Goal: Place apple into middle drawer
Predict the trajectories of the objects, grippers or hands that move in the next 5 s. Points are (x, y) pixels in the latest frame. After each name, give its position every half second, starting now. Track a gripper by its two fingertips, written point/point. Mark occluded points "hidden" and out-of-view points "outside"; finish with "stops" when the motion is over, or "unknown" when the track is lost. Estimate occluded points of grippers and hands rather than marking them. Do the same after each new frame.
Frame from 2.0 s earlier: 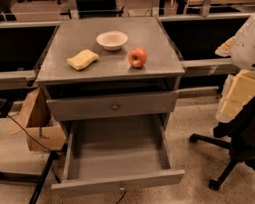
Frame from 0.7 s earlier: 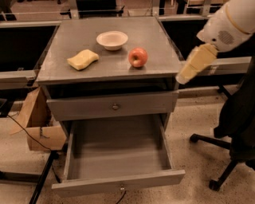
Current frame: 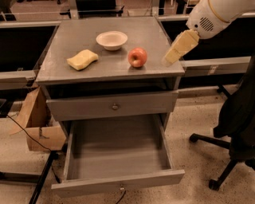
red apple: (138, 57) (138, 57) (138, 57) (138, 57) (138, 57) (136, 58) (134, 59) (140, 57) (144, 57) (146, 57) (142, 66)
white gripper with yellow fingers: (165, 63)/(188, 25) (158, 64)/(183, 30) (146, 67)/(173, 39) (137, 64)/(162, 42) (129, 61)/(152, 44) (128, 62)/(142, 49) (127, 63)/(133, 54) (132, 61)/(139, 52) (137, 63)/(143, 51) (139, 65)/(145, 52) (135, 73)/(141, 60)

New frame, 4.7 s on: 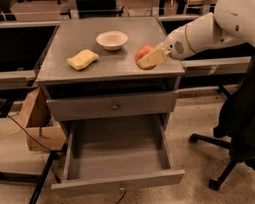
red apple: (146, 57) (140, 71) (134, 90) (129, 111) (126, 126) (124, 137) (122, 147) (121, 155) (121, 156) (119, 150) (119, 148)
white gripper with yellow fingers: (139, 65)/(145, 52) (134, 78)/(139, 64) (128, 98)/(133, 84) (123, 120)/(128, 106) (120, 132)/(125, 121) (118, 143)/(123, 133) (117, 152)/(121, 143) (116, 159)/(120, 151) (116, 160)/(120, 152) (114, 154)/(118, 146) (113, 153)/(120, 140)

